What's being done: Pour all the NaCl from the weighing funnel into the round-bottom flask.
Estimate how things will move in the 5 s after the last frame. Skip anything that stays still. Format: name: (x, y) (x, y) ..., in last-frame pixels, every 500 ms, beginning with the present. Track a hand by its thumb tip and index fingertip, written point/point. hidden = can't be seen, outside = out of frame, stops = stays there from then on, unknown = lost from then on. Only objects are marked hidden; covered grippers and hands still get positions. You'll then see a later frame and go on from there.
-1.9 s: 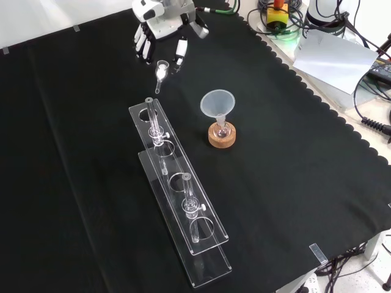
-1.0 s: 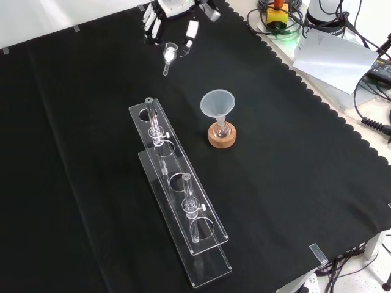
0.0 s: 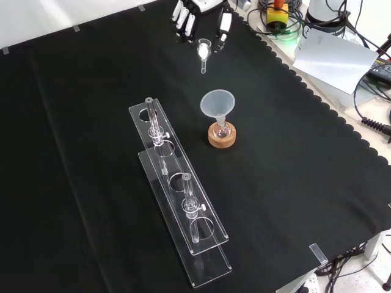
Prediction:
glass weighing funnel: (204, 53) (210, 60) (210, 64) (211, 68) (211, 70) (212, 71) (211, 71) (212, 70) (214, 73) stops
five-fingered robot hand: (219, 49)/(190, 42) (224, 54)/(195, 49) (225, 58)/(195, 55) (225, 61)/(196, 60) (226, 62)/(197, 63) (227, 63)/(197, 65) (227, 62)/(197, 65) (227, 62)/(197, 64) (230, 65)/(200, 68) stops

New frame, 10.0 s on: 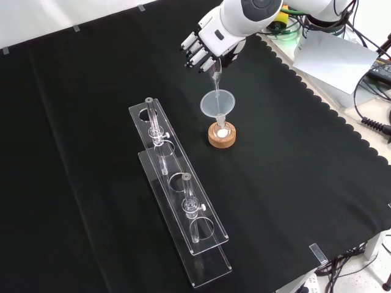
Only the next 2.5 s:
glass weighing funnel: (216, 74) (214, 73) (214, 73) (213, 73) (210, 70) (206, 68)
five-fingered robot hand: (231, 63)/(201, 71) (230, 62)/(200, 71) (230, 62)/(200, 72) (229, 62)/(199, 71) (225, 61)/(194, 68) (221, 60)/(189, 63)

